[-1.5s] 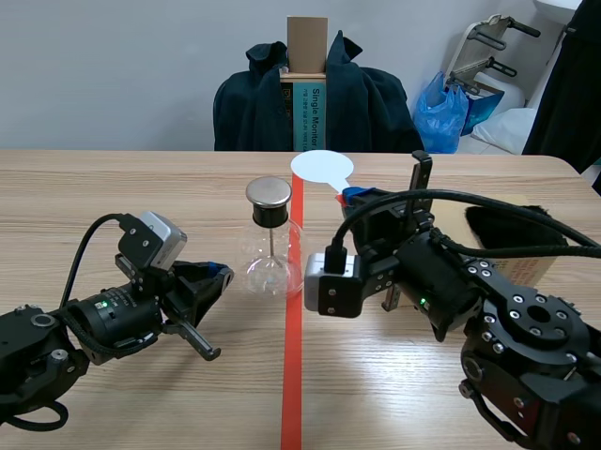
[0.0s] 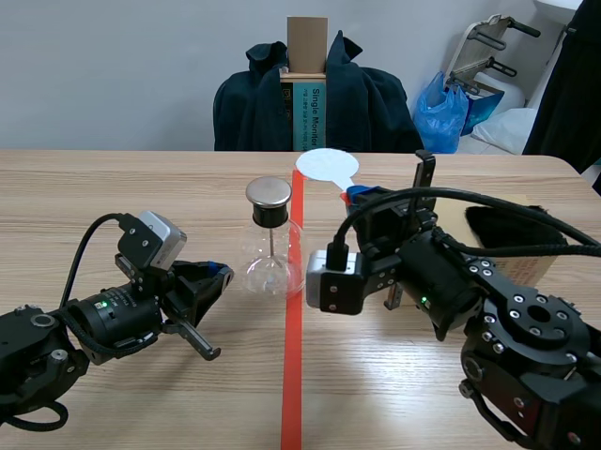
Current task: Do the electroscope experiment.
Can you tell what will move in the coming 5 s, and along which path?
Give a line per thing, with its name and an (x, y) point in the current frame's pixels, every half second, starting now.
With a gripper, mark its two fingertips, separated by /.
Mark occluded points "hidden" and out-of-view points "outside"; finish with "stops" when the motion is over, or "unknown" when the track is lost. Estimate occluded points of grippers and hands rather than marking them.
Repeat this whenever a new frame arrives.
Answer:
white round paddle with red-taped handle: (331, 170) (359, 165) (310, 177) (280, 188) (275, 190) (297, 167) (336, 126) (375, 99) (407, 127) (439, 155) (455, 187)
robot's left gripper: (222, 272)/(222, 272) (222, 272)/(222, 272) (222, 272)/(222, 272) (222, 272)/(222, 272) (222, 272)/(222, 272) (222, 272)/(222, 272) (222, 272)/(222, 272) (220, 286)/(220, 286) (174, 298)/(196, 323) (116, 256)/(174, 349) (113, 242)/(181, 357)
robot's right gripper: (349, 194)/(349, 193) (373, 187)/(373, 186) (332, 200)/(332, 199) (308, 212)/(308, 211) (304, 215)/(304, 214) (329, 201)/(329, 200) (380, 158)/(380, 156) (385, 129)/(386, 128) (462, 163)/(462, 162) (494, 195)/(495, 194) (465, 233)/(465, 232)

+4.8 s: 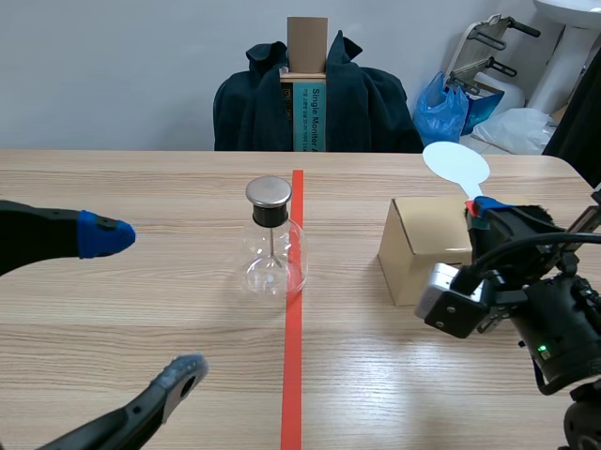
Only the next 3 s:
white round paddle with red-taped handle: (458, 172) (450, 209) (443, 239) stops
robot's left gripper: (117, 246)/(178, 351) (112, 241)/(181, 357) (111, 241)/(181, 358) (111, 241)/(181, 359) (111, 241)/(181, 359) (113, 243)/(181, 365) (113, 243)/(181, 365)
robot's right gripper: (476, 203)/(477, 202) (460, 264)/(460, 262) (452, 272)/(473, 236) (471, 318)/(497, 271) (539, 227)/outside (459, 147)/(518, 82) (424, 134)/(488, 62)

